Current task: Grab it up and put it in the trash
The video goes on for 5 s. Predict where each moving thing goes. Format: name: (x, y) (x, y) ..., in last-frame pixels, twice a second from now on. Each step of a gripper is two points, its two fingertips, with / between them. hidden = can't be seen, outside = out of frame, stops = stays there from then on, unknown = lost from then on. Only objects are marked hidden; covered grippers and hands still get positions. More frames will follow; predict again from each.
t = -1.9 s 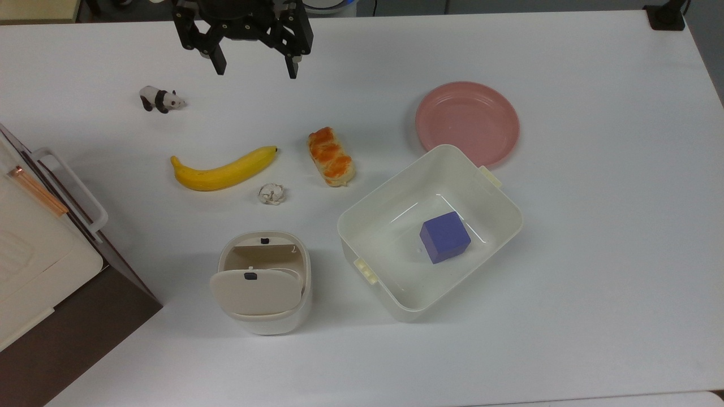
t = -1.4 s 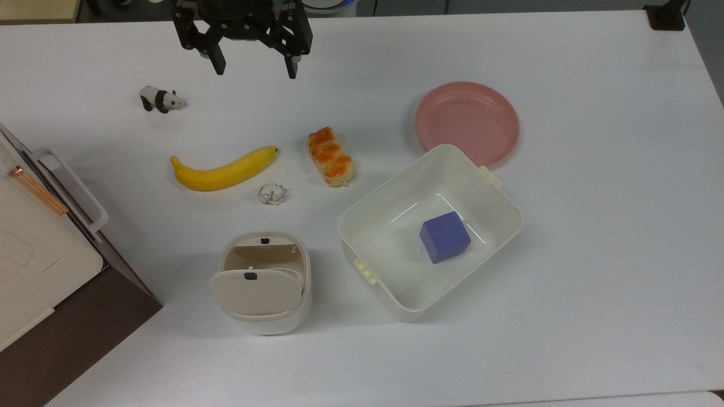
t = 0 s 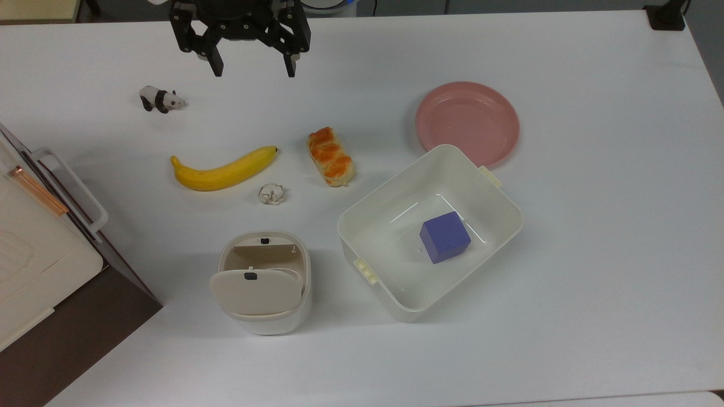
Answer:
gripper: (222, 72)/(288, 72) (222, 72)/(288, 72) (223, 72)/(289, 72) (231, 77)/(298, 77) (245, 121)/(301, 122) (245, 152)/(292, 154) (241, 176)/(286, 177) (253, 184)/(296, 184) (257, 190)/(288, 190) (265, 193)/(271, 193) (253, 188)/(260, 189)

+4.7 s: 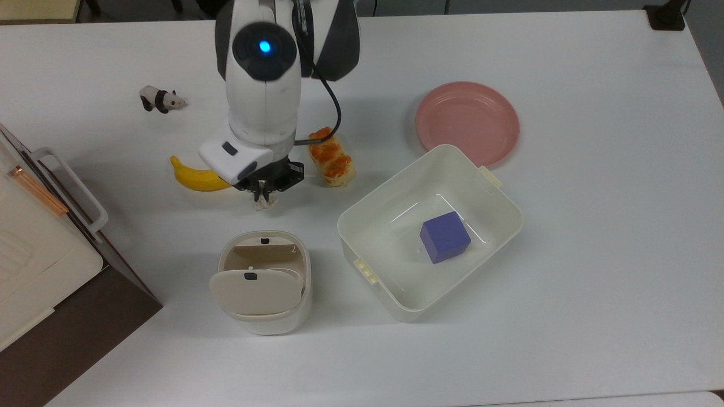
crumpled white paper ball: (265, 199) (260, 191) (253, 219) (264, 248) (270, 265) (269, 271) (277, 272) stops
gripper: (259, 197)/(266, 197) (253, 185)/(260, 186) (245, 210)/(252, 212) (256, 242)/(264, 244) (258, 255)/(276, 260) (235, 242)/(288, 257) (234, 156)/(285, 159) (195, 94)/(260, 96) (203, 85)/(269, 86) (205, 79)/(270, 82) (195, 84)/(261, 88)

